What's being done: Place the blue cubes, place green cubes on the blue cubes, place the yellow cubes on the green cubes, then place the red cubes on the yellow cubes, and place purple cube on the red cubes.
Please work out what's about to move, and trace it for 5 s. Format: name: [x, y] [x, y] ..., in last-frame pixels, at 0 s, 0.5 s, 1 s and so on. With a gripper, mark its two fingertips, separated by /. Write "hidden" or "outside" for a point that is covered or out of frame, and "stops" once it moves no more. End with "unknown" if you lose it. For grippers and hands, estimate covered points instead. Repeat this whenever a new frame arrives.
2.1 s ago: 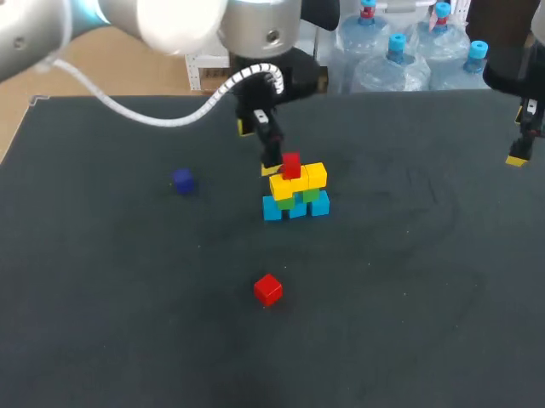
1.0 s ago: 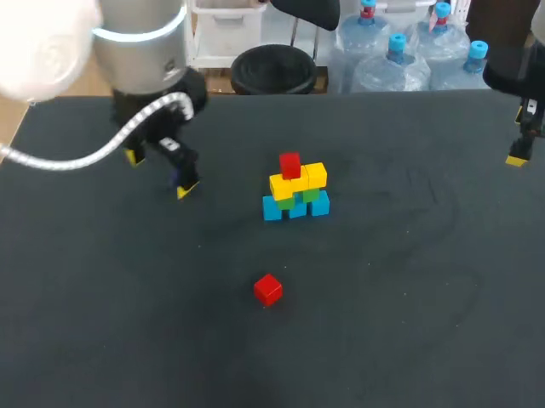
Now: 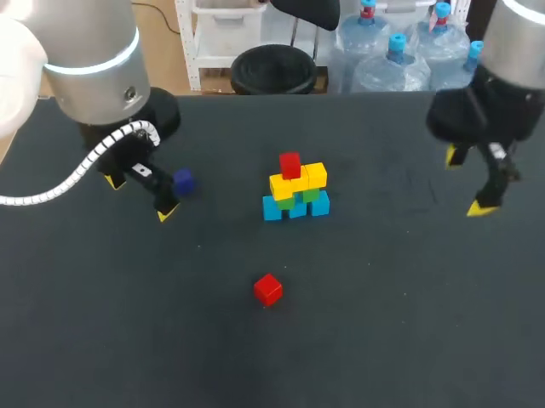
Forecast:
red cube: [268, 290] [268, 290] [268, 290] [268, 290] [268, 290] [268, 290] [268, 290] [275, 280] [285, 264] [296, 248] [314, 222]
robot's left gripper: [119, 184]/[162, 214] [119, 184]/[161, 214] [119, 184]/[161, 214] [115, 187]/[159, 215] [45, 241]/[103, 249] [43, 247]/[100, 256] stops
robot's right gripper: [478, 208]/[459, 164] [462, 222]/[433, 179] [371, 254]/[329, 215] [334, 269]/[286, 239] [328, 276]/[279, 247] [307, 298]/[264, 266] [297, 313]/[259, 279] [296, 308]/[260, 273] [286, 307]/[261, 281] [284, 282]/[273, 269] [333, 216]/[322, 201]

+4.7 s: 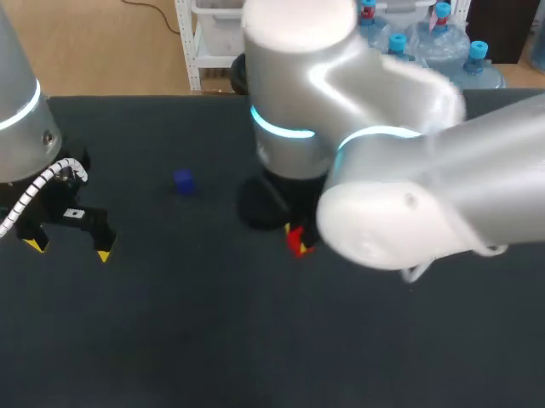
red cube: [300, 241] [323, 209] [341, 181] [337, 171] [338, 166] [340, 162] [335, 168] [328, 169] [328, 171] [327, 169] [324, 167]
robot's right gripper: [303, 249]/[293, 235] [340, 215]/[329, 199] [349, 182]/[341, 165] [342, 176]/[335, 160] [343, 173]/[336, 157] [344, 168]/[337, 153] [339, 174]/[332, 160] [333, 175]/[326, 161] [333, 176]/[327, 162] [331, 173]/[324, 159] [327, 173]/[320, 160]

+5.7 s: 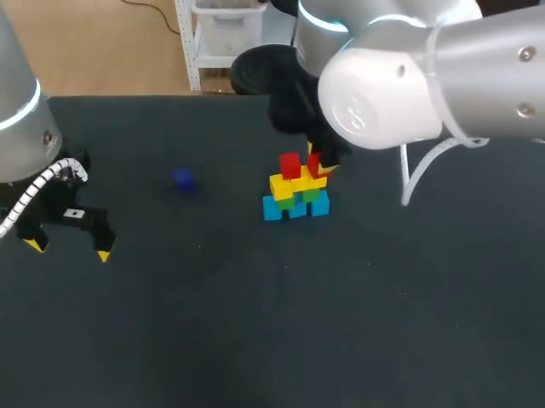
robot's right gripper: [324, 170]/[317, 156] [322, 168]/[315, 155] [319, 169]/[312, 156] [319, 168]/[312, 156] [318, 170]/[312, 158] [318, 170]/[311, 158] [320, 173]/[308, 152] [328, 170]/[311, 132] [335, 174]/[316, 135] [347, 170]/[341, 157] [335, 181]/[334, 181]

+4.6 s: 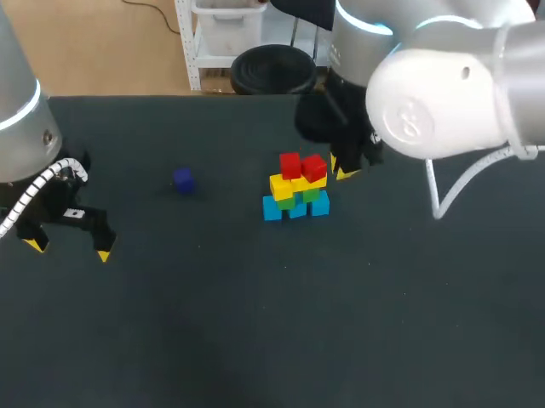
robot's right gripper: [344, 175]/[339, 168] [332, 181]/[332, 181] [324, 181]/[324, 181] [322, 180]/[322, 180] [320, 178]/[320, 178] [320, 177]/[320, 176] [318, 177]/[318, 176] [316, 175]/[316, 175] [312, 175]/[312, 174] [314, 156]/[314, 155] [391, 141]/[383, 115]

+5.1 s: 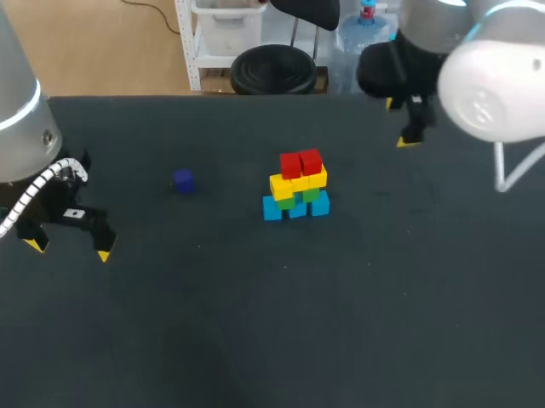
robot's left gripper: [43, 246]/[100, 256] [41, 240]/[97, 252] [79, 197]/[128, 219] [91, 188]/[139, 209] [92, 188]/[140, 208] [119, 157]/[158, 186] [138, 152]/[175, 179] [161, 140]/[187, 170] [163, 155]/[182, 185] [172, 160]/[190, 190] [174, 163]/[191, 192]
robot's right gripper: [403, 142]/[394, 110] [412, 150]/[400, 103] [412, 151]/[401, 103] [447, 127]/[447, 78] [518, 136]/[532, 90] [530, 142]/[543, 95] stops

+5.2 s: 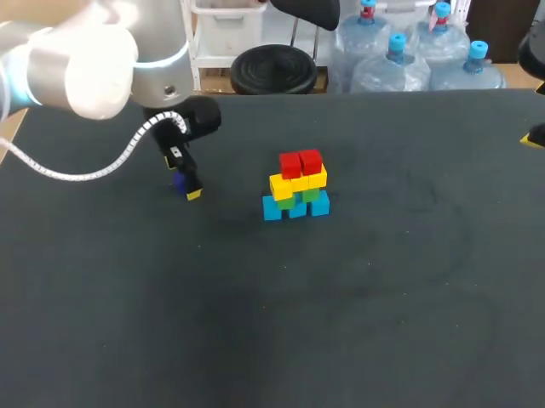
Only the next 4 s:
purple cube: [183, 181] [183, 181] [185, 171] [191, 161] [205, 154] [247, 148] [282, 147] [293, 144] [299, 142]
robot's left gripper: [174, 166]/[192, 195] [174, 173]/[188, 193] [180, 182]/[187, 192] [185, 156]/[193, 168] [191, 152]/[199, 166] [240, 144]/[243, 158] [281, 138]/[282, 153] [287, 138]/[290, 152] [297, 136]/[299, 149]

